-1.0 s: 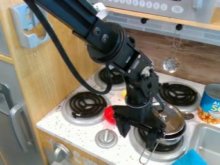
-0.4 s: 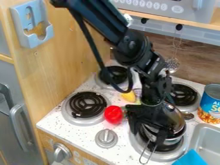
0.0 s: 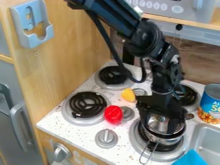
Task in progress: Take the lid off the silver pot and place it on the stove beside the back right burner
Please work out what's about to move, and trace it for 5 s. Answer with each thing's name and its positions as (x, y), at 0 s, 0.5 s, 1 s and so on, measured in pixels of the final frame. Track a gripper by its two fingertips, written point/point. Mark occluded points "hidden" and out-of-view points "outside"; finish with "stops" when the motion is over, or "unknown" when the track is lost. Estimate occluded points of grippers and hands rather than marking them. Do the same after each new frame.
silver pot lid: (163, 119) (163, 119) (165, 118) (170, 115) (169, 117) (168, 117) (171, 102) (156, 82) (159, 83) (162, 86) (165, 87)
black robot gripper: (144, 125)/(170, 133) (148, 119)/(173, 127) (154, 115)/(175, 121) (163, 114)/(175, 117) (164, 117)/(173, 119) (163, 117)/(171, 119) (166, 103)/(174, 104) (151, 83)/(159, 84) (154, 84)/(162, 84) (157, 86)/(165, 87) (160, 87)/(168, 88)

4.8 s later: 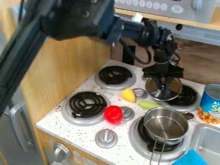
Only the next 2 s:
silver pot lid: (164, 87) (167, 87) (167, 89) (166, 91) (165, 91)
black robot gripper: (159, 88)/(167, 88) (162, 87)/(170, 87) (159, 91)/(173, 91) (153, 92)/(173, 94) (146, 84)/(168, 87)

